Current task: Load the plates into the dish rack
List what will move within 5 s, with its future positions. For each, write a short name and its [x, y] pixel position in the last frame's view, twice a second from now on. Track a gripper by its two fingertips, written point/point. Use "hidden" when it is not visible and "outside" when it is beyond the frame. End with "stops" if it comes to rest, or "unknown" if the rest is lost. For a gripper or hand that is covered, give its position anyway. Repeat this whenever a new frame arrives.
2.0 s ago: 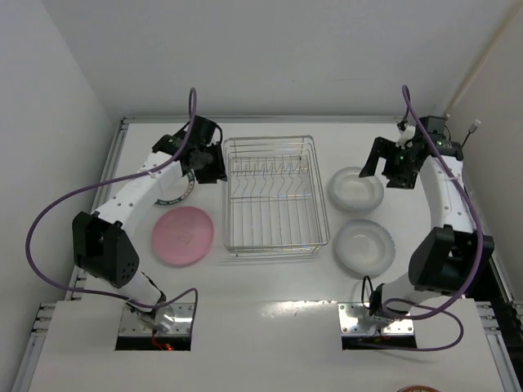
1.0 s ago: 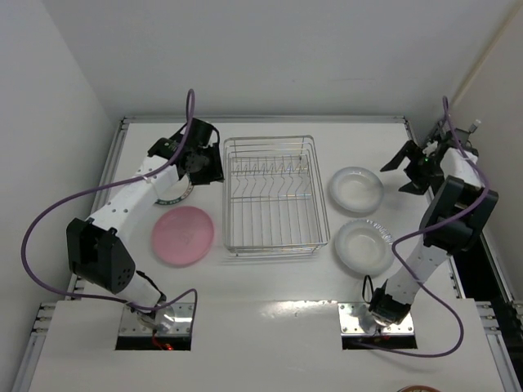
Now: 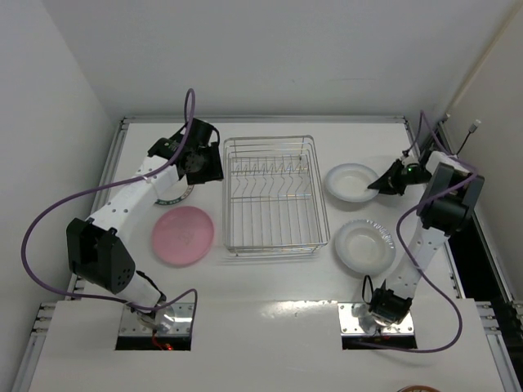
white plate: [352, 182] [374, 148] [316, 127] [307, 147] [299, 161] [293, 167] stops
robot's right gripper: [371, 190]/[371, 190] [390, 157]/[390, 158] [331, 124]/[332, 124] [320, 149]/[320, 149] [308, 159]/[308, 158] [291, 169]/[296, 168] [278, 188]/[288, 186] [290, 155]/[301, 155] [292, 146]/[309, 146] [364, 180]/[391, 194] [374, 224]/[399, 241]

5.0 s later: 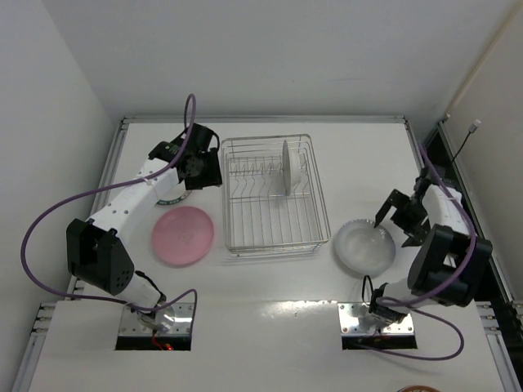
white plate: [364, 247] [366, 244] [358, 232] [346, 221] [360, 202] [359, 202] [359, 202] [342, 203] [342, 203] [348, 198] [357, 174]
robot's right gripper: [376, 225]/[400, 243] [369, 238]/[389, 257] [359, 232]/[372, 251] [363, 237]/[363, 238] [387, 193]/[387, 193] [382, 194]/[382, 194] [380, 199]/[380, 199] [364, 214]/[364, 214] [360, 209]/[364, 216] [354, 201]/[354, 201] [391, 177]/[392, 177]

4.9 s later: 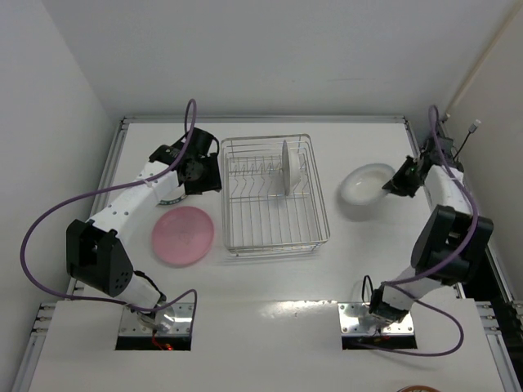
white plate: [368, 184] [316, 137] [280, 141] [275, 154] [279, 152] [278, 162] [275, 169] stops
robot's left gripper: [205, 192]/[217, 190] [205, 192]/[218, 190] [206, 192]/[218, 190] [205, 192]/[218, 190] [205, 195]/[217, 192] [203, 194]/[215, 192] [201, 195]/[213, 193] [194, 193]/[209, 190] [193, 210]/[210, 207] [200, 221]/[216, 221] [206, 226]/[206, 226]
robot's right gripper: [383, 187]/[384, 187] [351, 119]/[352, 119] [284, 142]/[285, 142] [284, 139]/[285, 139] [283, 138]/[284, 138] [276, 155]/[277, 154] [270, 175]/[283, 172] [254, 160]/[278, 154] [261, 158]/[285, 151] [257, 157]/[282, 150] [255, 157]/[281, 152]

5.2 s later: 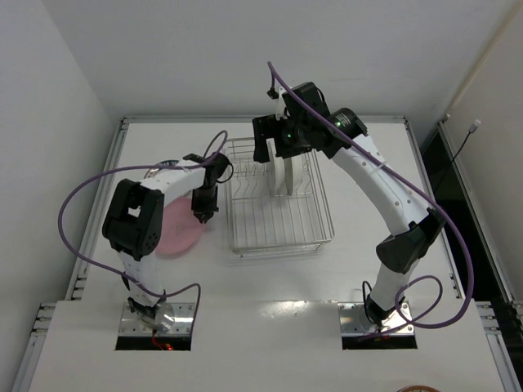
pink plate: [177, 225] [178, 180] [225, 153] [255, 156] [261, 165] stops
robot's left gripper: [204, 221]/[205, 221] [203, 168]/[203, 168] [244, 142]/[244, 142] [270, 137]/[270, 137] [264, 153]/[264, 153] [265, 158]/[267, 156] [260, 132]/[268, 129] [188, 160]/[216, 154] [176, 180]/[203, 180] [185, 184]/[197, 184] [187, 181]/[189, 181]
robot's right gripper: [255, 157]/[281, 152] [255, 161]/[281, 156] [270, 161]/[297, 158] [286, 153]/[312, 151] [290, 149]/[315, 148] [291, 147]/[315, 147] [288, 148]/[312, 150] [282, 148]/[306, 150] [282, 147]/[305, 149] [279, 135]/[301, 139] [279, 136]/[301, 141]

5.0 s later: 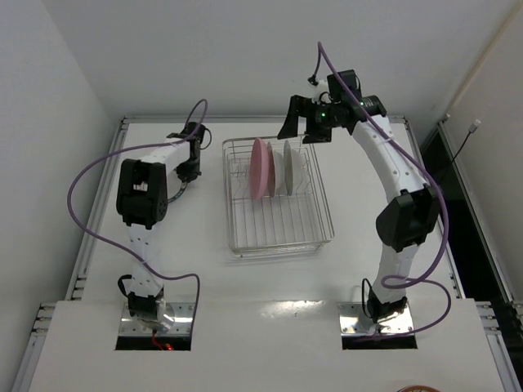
white plate with green rim: [167, 180] [175, 180] [187, 174] [197, 160] [204, 149] [207, 123] [238, 144] [249, 158] [240, 153] [241, 167] [243, 173]
robot's left gripper: [187, 181]/[189, 181] [192, 166]/[192, 166] [196, 162]/[196, 162] [200, 139]/[200, 139] [203, 134]/[203, 134] [204, 107]/[204, 107] [231, 124]/[231, 124] [246, 142]/[246, 142] [238, 132]/[238, 132] [237, 148]/[237, 148] [235, 138]/[247, 132]
robot's right gripper: [279, 136]/[301, 141] [279, 145]/[301, 150] [279, 145]/[301, 150] [278, 145]/[299, 150] [277, 143]/[296, 150] [282, 151]/[302, 159] [285, 151]/[305, 158] [290, 155]/[310, 163] [291, 157]/[311, 165] [293, 162]/[313, 170] [294, 163]/[314, 170]

